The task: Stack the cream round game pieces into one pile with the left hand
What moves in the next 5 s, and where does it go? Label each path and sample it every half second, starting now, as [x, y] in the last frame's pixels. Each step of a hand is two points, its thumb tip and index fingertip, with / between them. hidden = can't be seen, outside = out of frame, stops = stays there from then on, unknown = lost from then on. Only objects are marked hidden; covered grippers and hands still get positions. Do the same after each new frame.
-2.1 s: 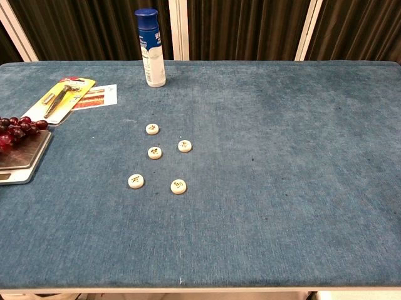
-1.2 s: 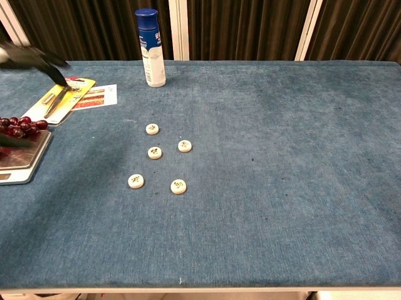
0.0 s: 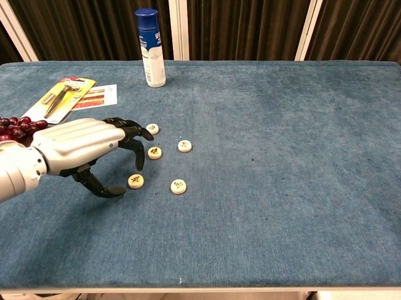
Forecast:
cream round piece with dark character: [136, 181] [136, 181] [141, 173] [155, 144] [153, 146] [154, 148] stops
left robot hand: [124, 191]/[139, 169] [131, 190]/[143, 172] [138, 179]/[145, 165] [152, 150]/[158, 137] [151, 152]/[155, 139] [152, 153]/[156, 141] [150, 153]/[156, 139] [149, 138]/[154, 125] [150, 127]/[154, 116] [151, 132]/[155, 122] [154, 137]/[157, 126]

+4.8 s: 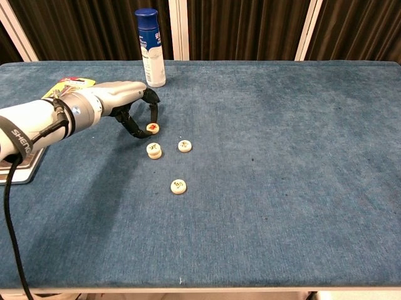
cream round piece with red character: [153, 128] [160, 137] [160, 142] [155, 142] [156, 143] [154, 145] stops
left robot hand: [151, 133]/[154, 123] [158, 142]/[162, 131] [158, 148]/[163, 136] [153, 148]/[158, 136] [153, 149]/[158, 137] [151, 150]/[156, 138] [153, 149]/[162, 134] [167, 147]/[179, 128] [179, 150]/[186, 136] [179, 153]/[184, 140] [182, 149]/[185, 137]

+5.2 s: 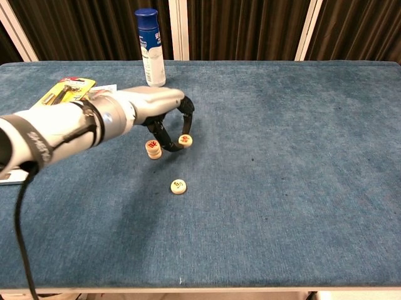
cream round piece with red character: [185, 141] [165, 133] [157, 139] [152, 141] [152, 143] [152, 143] [152, 143] hidden hidden hidden [152, 143]
cream round piece with dark character: [179, 186] [179, 186] [179, 186] [179, 186] [179, 186] [179, 186] [179, 186] [179, 186] [179, 186] [175, 167] [168, 135]
left robot hand: [182, 146]/[185, 134] [162, 139]/[165, 126] [155, 145]/[157, 133] [150, 146]/[152, 134] [148, 147]/[151, 136] [160, 139]/[167, 124] [177, 166]/[186, 149] [176, 190]/[186, 173] [175, 195]/[185, 179] [172, 175]/[179, 161] [167, 142]/[172, 129]

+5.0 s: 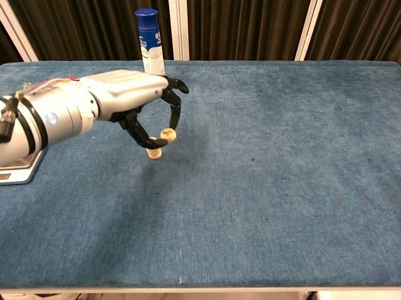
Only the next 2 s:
cream round piece with dark character: [168, 135] [156, 136] [151, 137] stops
left robot hand: [167, 142]/[172, 129] [155, 142]/[159, 129] [150, 143]/[154, 131] [149, 144]/[154, 131] [140, 128]/[152, 106]

